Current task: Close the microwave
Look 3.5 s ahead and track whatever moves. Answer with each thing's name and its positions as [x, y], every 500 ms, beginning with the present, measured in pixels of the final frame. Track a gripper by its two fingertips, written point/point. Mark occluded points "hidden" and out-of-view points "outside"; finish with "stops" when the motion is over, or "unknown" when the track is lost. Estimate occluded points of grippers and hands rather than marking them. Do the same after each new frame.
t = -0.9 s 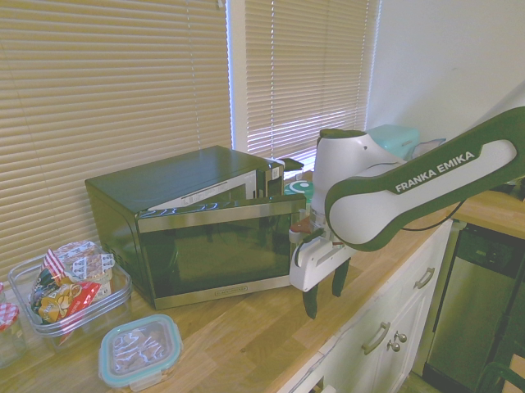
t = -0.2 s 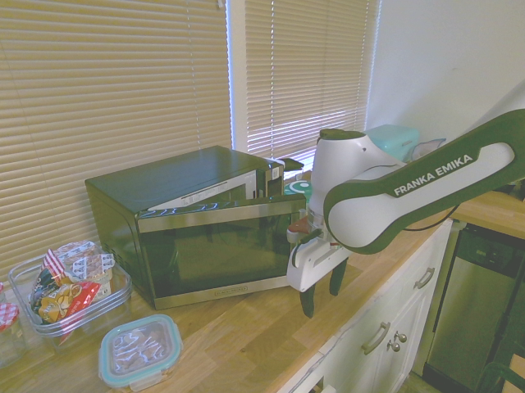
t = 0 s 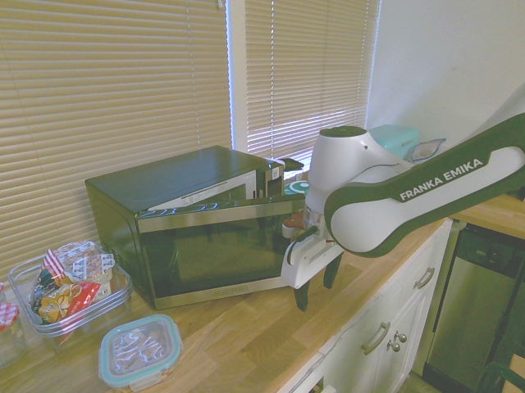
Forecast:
black microwave door: [224, 251] [224, 251] [224, 251] [221, 247] [214, 241] [209, 236] stops
gripper: [324, 285]/[302, 305] [302, 262]/[277, 284] [291, 238]/[264, 256] [273, 219]/[246, 233] [261, 202]/[234, 214] [256, 198]/[229, 209] [253, 196]/[227, 206] [253, 194]/[227, 204]

